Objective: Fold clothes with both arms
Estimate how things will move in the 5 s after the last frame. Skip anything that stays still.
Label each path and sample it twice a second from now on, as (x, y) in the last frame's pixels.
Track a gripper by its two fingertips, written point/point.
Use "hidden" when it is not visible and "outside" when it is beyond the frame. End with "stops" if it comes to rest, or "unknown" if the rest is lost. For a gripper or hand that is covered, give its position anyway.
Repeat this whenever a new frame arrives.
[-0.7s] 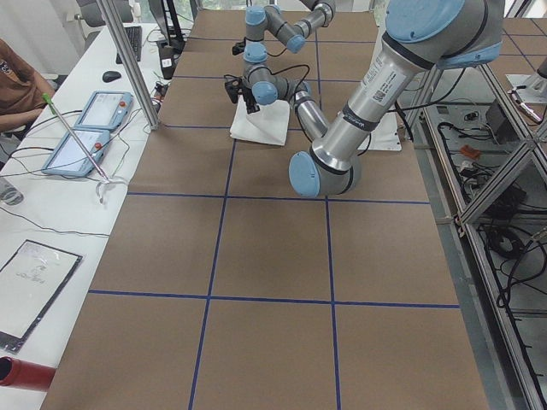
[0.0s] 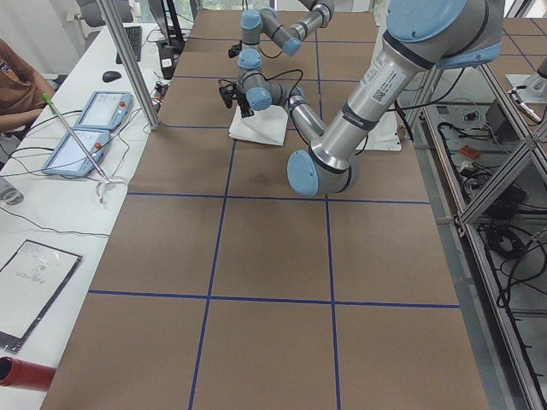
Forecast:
robot's left gripper: (244, 117)/(243, 116) (239, 122)/(234, 115) (233, 131)/(224, 115) (232, 141)/(225, 124) (235, 141)/(229, 124) (236, 148)/(230, 131) (237, 151)/(231, 134) (237, 151)/(231, 134) (237, 150)/(231, 133) (226, 155)/(223, 137) (193, 186)/(198, 166)
robot's right gripper: (251, 92)/(252, 91) (244, 91)/(251, 87) (243, 89)/(254, 82) (256, 103)/(261, 93) (262, 110)/(265, 100) (261, 110)/(263, 99) (254, 111)/(256, 99) (243, 115)/(245, 103) (233, 109)/(236, 97) (221, 84)/(223, 74) (220, 40)/(219, 31)

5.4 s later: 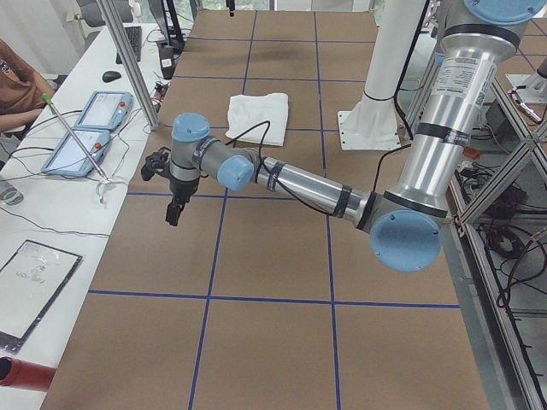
robot's left gripper: (175, 223)/(186, 201) (186, 271)/(204, 247) (206, 303)/(223, 276) (222, 309)/(235, 280) (229, 303)/(241, 273) (232, 303)/(243, 274) (237, 301)/(244, 270) stops
robot's right gripper: (232, 18)/(229, 9) (260, 6)/outside (267, 3)/outside stops

